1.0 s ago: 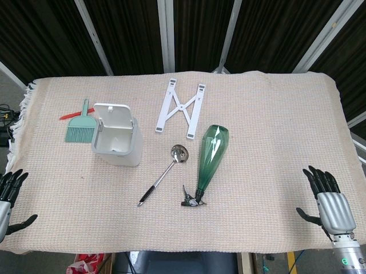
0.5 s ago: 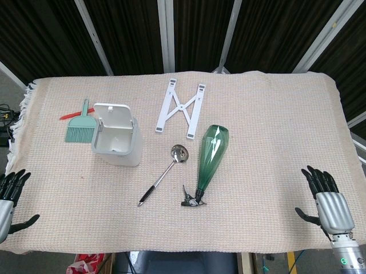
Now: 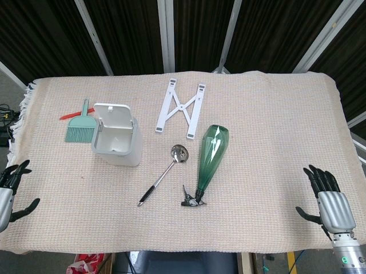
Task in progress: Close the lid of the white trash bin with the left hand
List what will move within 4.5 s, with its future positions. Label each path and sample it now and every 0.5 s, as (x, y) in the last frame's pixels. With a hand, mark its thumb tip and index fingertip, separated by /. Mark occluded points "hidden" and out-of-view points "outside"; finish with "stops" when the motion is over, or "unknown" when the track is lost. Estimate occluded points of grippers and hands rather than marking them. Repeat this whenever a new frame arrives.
white trash bin lid: (114, 116) (114, 116) (114, 116) (114, 116) (114, 118) (114, 124) (114, 131) (114, 134) stops
left robot hand: (39, 199)/(29, 161) (43, 142)/(44, 110) (80, 115)/(85, 91) (102, 113)/(109, 100) (106, 118)/(112, 106) (102, 133)/(110, 122) (99, 145)/(108, 134) (99, 149)/(108, 139) (101, 152)/(109, 142) (104, 151)/(112, 140)

